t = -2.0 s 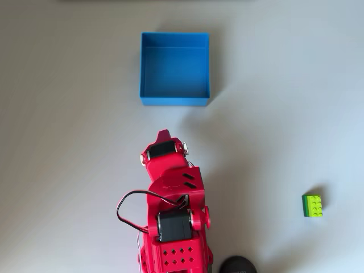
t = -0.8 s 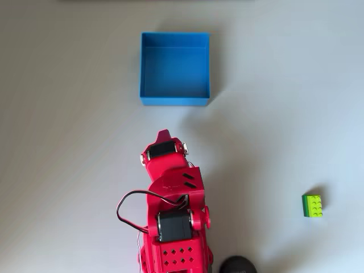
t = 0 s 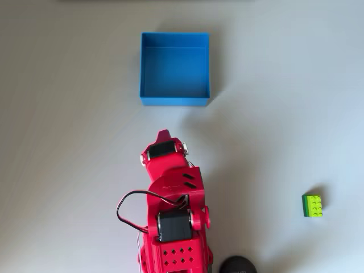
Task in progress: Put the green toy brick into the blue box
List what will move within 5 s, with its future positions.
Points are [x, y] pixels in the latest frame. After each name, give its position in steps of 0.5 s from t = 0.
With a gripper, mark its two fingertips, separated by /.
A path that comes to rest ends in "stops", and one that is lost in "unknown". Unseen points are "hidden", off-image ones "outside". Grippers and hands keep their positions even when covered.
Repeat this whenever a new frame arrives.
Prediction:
green toy brick: [312, 206] [312, 206] [312, 206] [312, 206] hidden hidden hidden [312, 206] [312, 206] [311, 205] [304, 194]
red robot gripper: [163, 130]/[164, 134] [162, 126]/[163, 130] [204, 133]/[203, 137] [268, 162]/[263, 167] [309, 196]/[297, 202] [313, 200]/[297, 207] [318, 205]/[297, 213] [324, 210]/[299, 217] [324, 209]/[301, 216] [321, 205]/[301, 211] [314, 191]/[297, 199]

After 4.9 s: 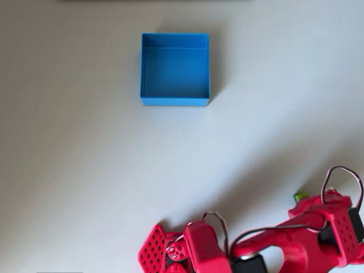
green toy brick: [306, 202] [298, 162] [259, 93] hidden hidden hidden hidden hidden [159, 56] stops
red robot gripper: [316, 200]/[299, 207] [307, 158]/[292, 169] [265, 86]/[255, 101] [192, 43]/[189, 60] [185, 48]/[183, 65] [178, 52]/[177, 69] [172, 51]/[173, 72] [170, 48]/[173, 72] [170, 62]/[172, 83] [170, 114]/[172, 124] [171, 139]/[172, 144]

